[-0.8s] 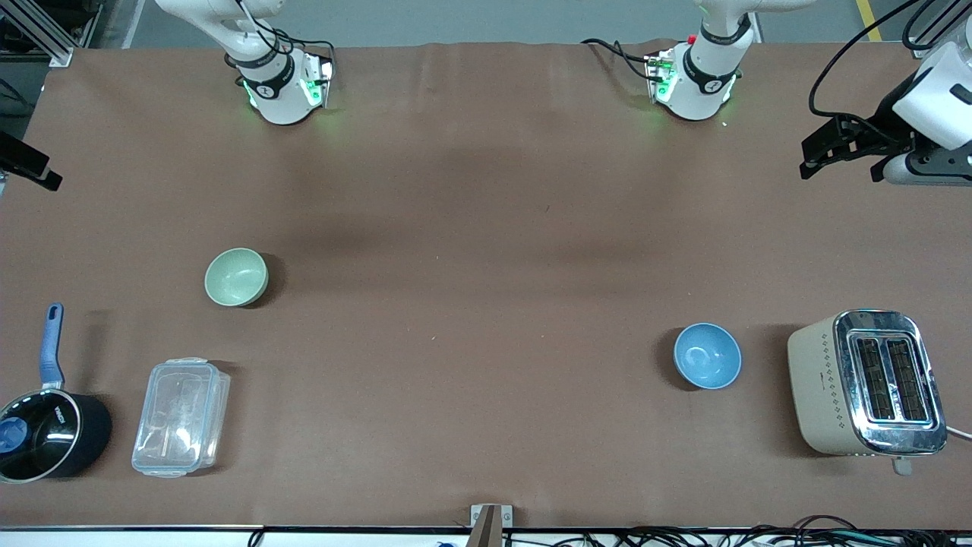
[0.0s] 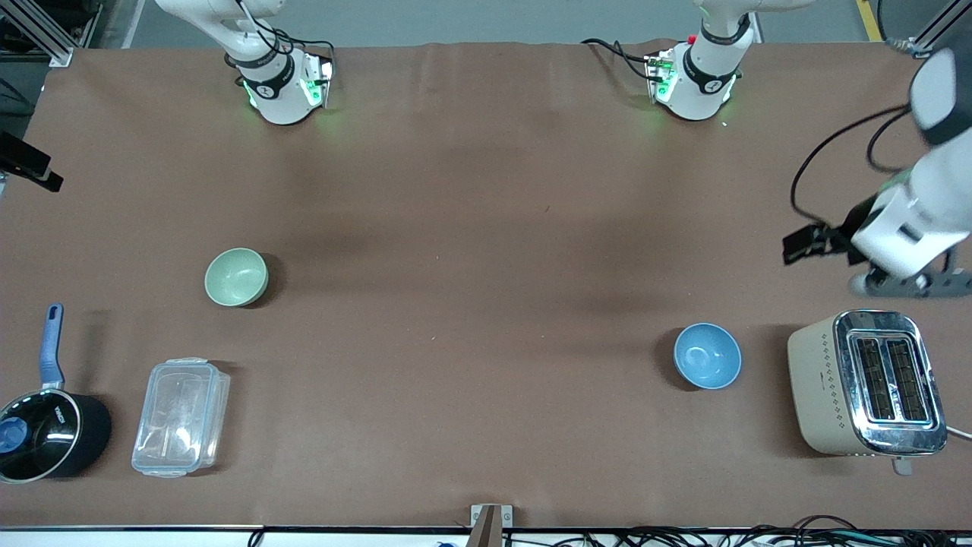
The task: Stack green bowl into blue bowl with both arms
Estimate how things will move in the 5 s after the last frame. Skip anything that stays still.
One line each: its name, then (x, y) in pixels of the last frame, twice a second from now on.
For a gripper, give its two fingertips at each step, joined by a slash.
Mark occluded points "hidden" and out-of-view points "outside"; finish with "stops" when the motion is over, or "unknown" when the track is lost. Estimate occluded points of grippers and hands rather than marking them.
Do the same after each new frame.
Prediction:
green bowl: (237, 278) (237, 278) (237, 278) (238, 278) (241, 279) (254, 283) (279, 289) (318, 293) (406, 282) (461, 277) (468, 277)
blue bowl: (708, 356) (708, 356) (708, 356) (683, 349) (616, 333) (558, 314) (511, 292) (474, 275) stops
robot's left gripper: (788, 259)/(847, 260) (747, 332)/(796, 332) (723, 353)/(756, 353) (731, 354)/(734, 354) (677, 354)/(680, 354) (559, 298)/(562, 298) (506, 275)/(508, 274) (490, 281)/(509, 279) (592, 312)/(640, 300) (760, 300)/(818, 294) (823, 240)/(892, 239)
robot's right gripper: outside/(58, 186) (87, 252)/(138, 252) (169, 272)/(210, 272) (192, 278)/(229, 279) (205, 279)/(226, 280) (205, 280)/(207, 281) (196, 286)/(198, 287) (294, 287)/(296, 288) (389, 273)/(391, 273) (433, 272)/(435, 273) (437, 271)/(439, 272)

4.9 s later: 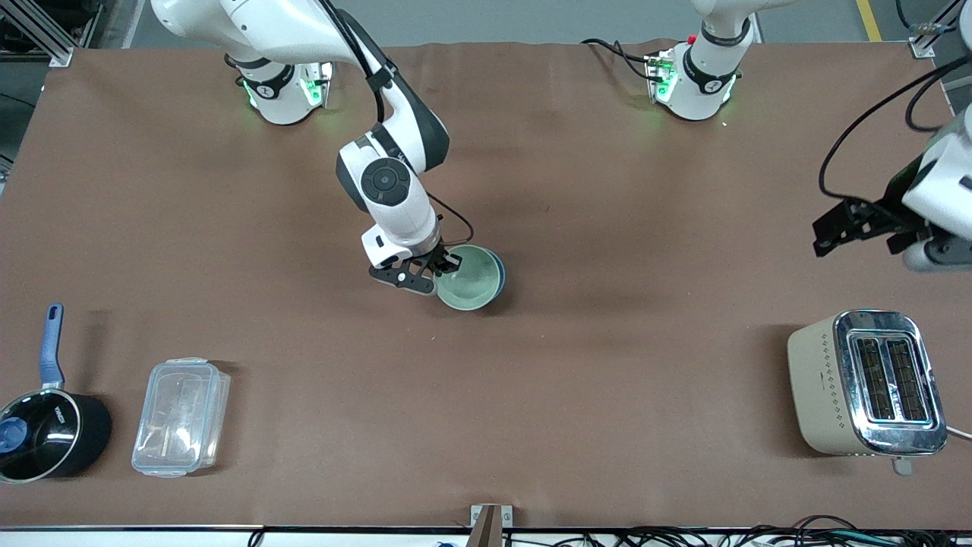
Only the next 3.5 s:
robot's left gripper: (819, 251)/(886, 249) (838, 207)/(907, 206) (831, 170)/(900, 171) (807, 169)/(874, 171) (805, 170)/(871, 172) (812, 171)/(878, 173) stops
robot's right gripper: (437, 272)/(439, 272) (442, 267)/(444, 267) (439, 267)/(443, 269) (399, 276)/(432, 289) (256, 259)/(303, 282) (24, 196)/(87, 215) outside/(17, 190) (2, 191)/(64, 200)

